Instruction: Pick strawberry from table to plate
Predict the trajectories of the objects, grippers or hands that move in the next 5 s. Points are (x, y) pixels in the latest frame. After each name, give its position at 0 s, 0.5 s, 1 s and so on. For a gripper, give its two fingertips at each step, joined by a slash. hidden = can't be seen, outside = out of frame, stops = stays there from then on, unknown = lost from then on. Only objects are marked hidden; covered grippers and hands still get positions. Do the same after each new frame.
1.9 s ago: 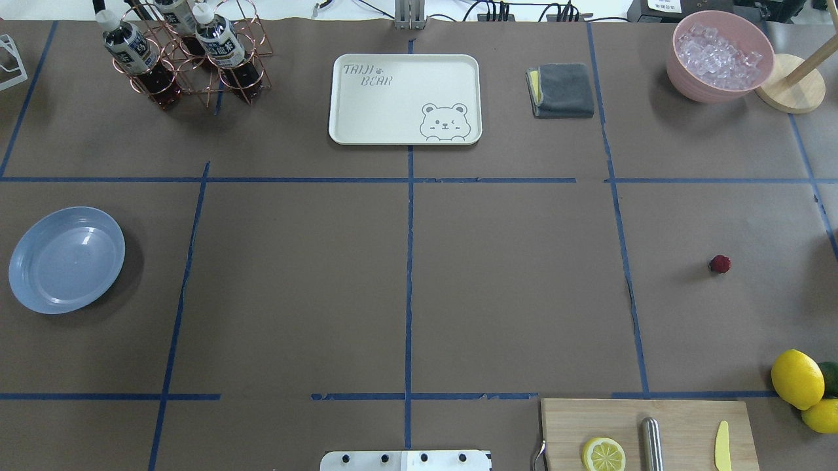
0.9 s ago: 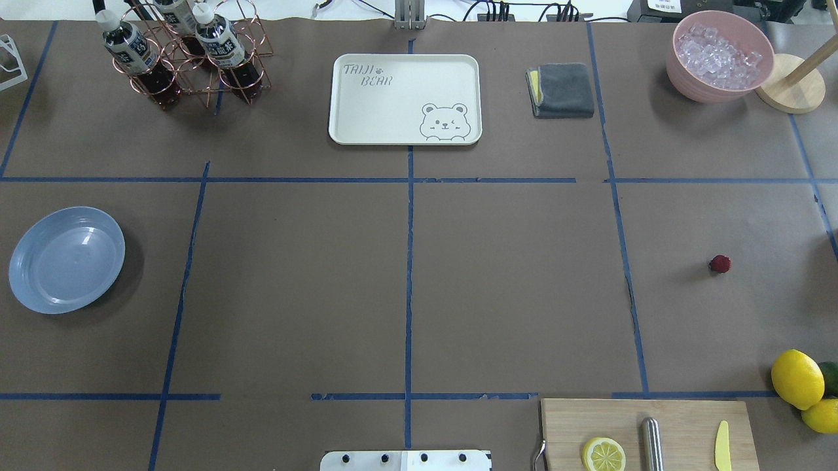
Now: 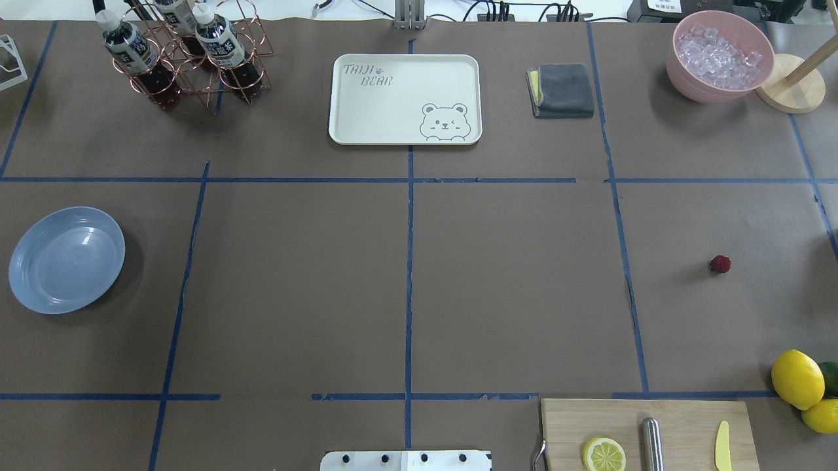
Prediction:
light blue plate: (67, 259) (68, 259) (73, 261) (78, 263) (99, 256) (203, 241) (360, 263) (418, 280) (419, 277) (412, 278) (411, 280)
robot's left gripper: outside (1, 223)/(36, 237) (22, 244)/(55, 257) (33, 252)/(57, 262) (59, 249)/(64, 250) (138, 235)/(141, 234) (309, 276)/(312, 275) (379, 302)/(381, 301) (370, 292)/(372, 291) (364, 295)/(368, 294) (355, 295)/(386, 281)
robot's right gripper: outside outside outside outside outside outside outside outside outside outside (831, 260)/outside

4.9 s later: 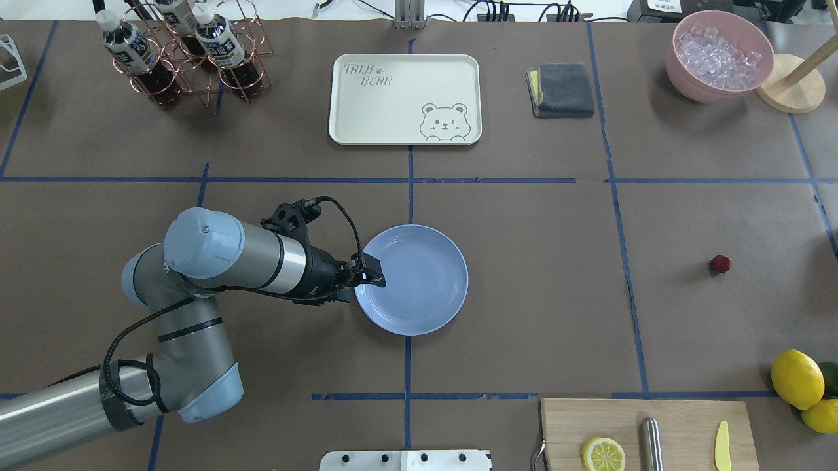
red strawberry: (719, 264) (719, 264) (719, 264) (719, 264) (719, 264) (719, 264) (712, 262) (640, 266) (500, 288) (443, 290) hidden
robot's left gripper: (356, 296)/(383, 284) (355, 290)/(386, 275) (353, 290)/(386, 274) (353, 291)/(386, 274) (352, 291)/(385, 275) (352, 291)/(385, 275) (352, 290)/(385, 274) (351, 287)/(384, 271) (333, 281)/(366, 264) (309, 286)/(341, 269) (304, 286)/(337, 269)
robot's right gripper: outside (776, 268)/(821, 264) (718, 270)/(765, 270) (699, 261)/(745, 261) (694, 264)/(738, 263) (697, 266)/(735, 266) (705, 267)/(721, 267) (636, 261)/(653, 262) (491, 292)/(508, 296) (421, 287)/(438, 292) (408, 282)/(425, 286)

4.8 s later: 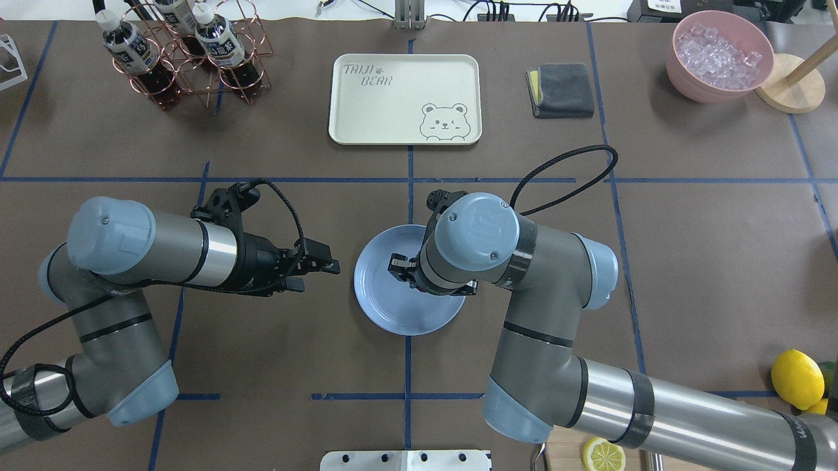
robot's left gripper: (307, 286)/(339, 269) (304, 286)/(336, 269) (304, 286)/(336, 270) (304, 286)/(336, 270) (303, 286)/(335, 269) (303, 286)/(335, 269) (303, 286)/(335, 269) (304, 286)/(336, 269) (301, 285)/(334, 268) (271, 279)/(303, 266) (181, 262)/(213, 259)
robot's right gripper: (413, 284)/(430, 289) (402, 279)/(419, 284) (407, 276)/(423, 281) (407, 276)/(423, 281) (406, 277)/(423, 281) (405, 278)/(422, 282) (405, 279)/(421, 283) (396, 278)/(429, 286) (384, 275)/(432, 288) (438, 257)/(489, 273) (597, 233)/(649, 245)

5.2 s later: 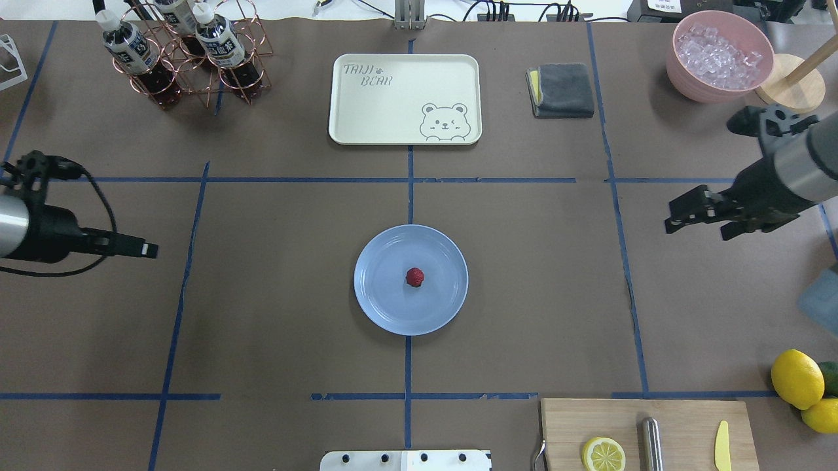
robot's left gripper: (123, 249)/(155, 253) outside/(5, 230) outside outside outside outside outside outside outside outside outside
robot's right gripper: (667, 229)/(719, 235) (797, 223)/outside outside outside outside outside outside outside outside outside outside

